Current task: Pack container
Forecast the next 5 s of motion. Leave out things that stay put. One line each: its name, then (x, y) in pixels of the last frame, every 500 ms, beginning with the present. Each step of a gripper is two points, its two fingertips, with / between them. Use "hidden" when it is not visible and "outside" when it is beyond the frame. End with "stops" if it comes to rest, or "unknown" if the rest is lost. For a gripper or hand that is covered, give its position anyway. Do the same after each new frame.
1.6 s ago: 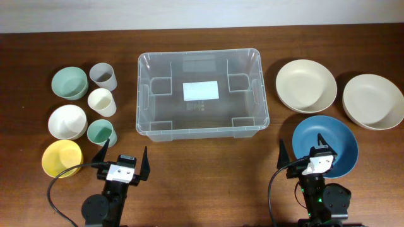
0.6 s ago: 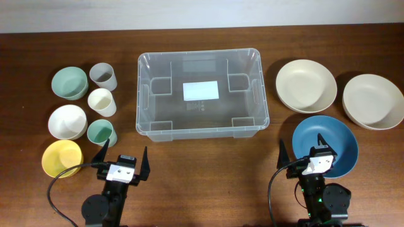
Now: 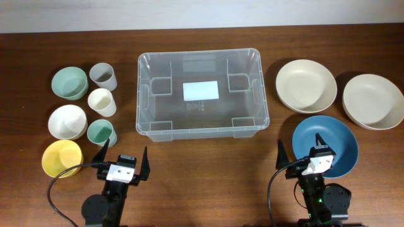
blue shallow bowl: (325, 146) (325, 146) (325, 146) (325, 146) (325, 146) (325, 146) (325, 146) (322, 144) (319, 145) (315, 150) (314, 151)
robot's right gripper: (280, 139)/(314, 135) (305, 137)/(343, 141) (318, 131)/(347, 151) (355, 159)/(366, 193) (341, 150)/(358, 179) (332, 154)/(349, 181) (335, 158)/(345, 174) (337, 168)/(338, 170) (333, 178)/(333, 178) (358, 158)/(358, 158) (336, 164)/(348, 188)

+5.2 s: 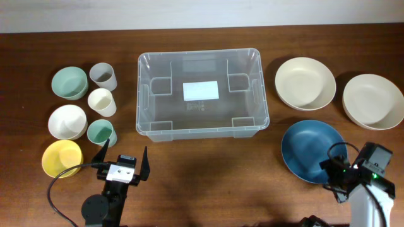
blue shallow bowl: (314, 151) (314, 141) (309, 141) (344, 85) (242, 70) (186, 68) (183, 79) (182, 89) (181, 95) (181, 98) (183, 100)
cream shallow bowl: (306, 84) (306, 76) (306, 73) stops
robot's right gripper: (326, 166)/(337, 189) (326, 164)/(327, 166) (321, 167)/(321, 167) (359, 110)/(359, 110) (249, 72)/(249, 72) (208, 79)/(208, 79) (204, 95)/(204, 95) (208, 100)/(208, 100) (206, 104)/(207, 104) (204, 107)/(208, 109) (200, 106)/(210, 111)

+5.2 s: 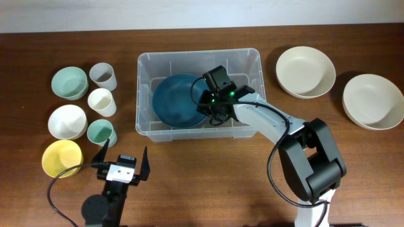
cream shallow bowl: (374, 102) (374, 102) (374, 102) (374, 102) (374, 102) (374, 102) (371, 102) (351, 96) (293, 71) (236, 45) (182, 73)
robot's right gripper: (199, 107)/(209, 111) (197, 102)/(210, 107) (267, 49)/(293, 67) (367, 73)/(382, 103) (380, 106)/(388, 135) (370, 113)/(378, 141) (365, 118)/(372, 141) (373, 130)/(373, 130) outside (284, 42)/(284, 42) (210, 76)/(210, 76)

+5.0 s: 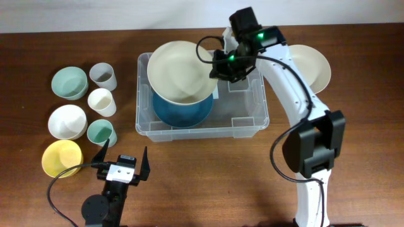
cream shallow bowl: (182, 73) (178, 85) (179, 91) (180, 98) stops
cream shallow bowl: (301, 71) (301, 71) (301, 71) (301, 71) (301, 71) (301, 71) (301, 71) (301, 71) (300, 70) (297, 67) (307, 60)
robot's right gripper: (210, 76)/(210, 76) (205, 87)/(205, 87) (206, 91)/(206, 91) (203, 92)/(210, 93) (205, 92)/(207, 92) (217, 48)/(244, 52) (332, 48)/(355, 70) (308, 72)/(326, 93) (305, 77)/(321, 96) (311, 86)/(312, 87) (320, 81)/(320, 81)

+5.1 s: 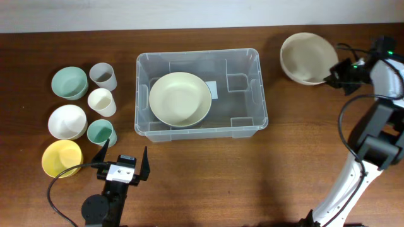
cream shallow bowl: (309, 59) (299, 35) (232, 44) (184, 76) (176, 89) (178, 92) (179, 94) (180, 96) stops
robot's right gripper: (326, 78)/(326, 78) (341, 44)/(341, 44) (249, 57)/(249, 57) (210, 80)/(210, 80) (206, 89)/(206, 89) (205, 92)/(205, 92) (207, 94)/(207, 94) stops

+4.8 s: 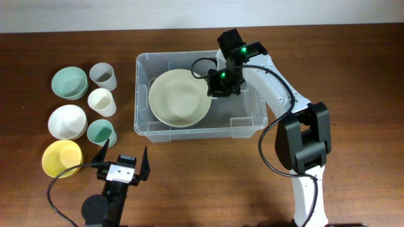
robot's left gripper: (109, 141)/(144, 147) (109, 141)/(144, 147) (109, 141)/(144, 147) (109, 141)/(144, 147) (109, 141)/(144, 147) (109, 141)/(144, 147) (109, 141)/(144, 147) (109, 139)/(145, 146) (83, 123)/(126, 127) (60, 69)/(102, 73) (27, 78)/(67, 69)
robot's right gripper: (208, 94)/(210, 95) (206, 92)/(217, 93) (230, 52)/(261, 54) (326, 38)/(361, 52) (348, 104)/(380, 123) (350, 117)/(378, 138) stops

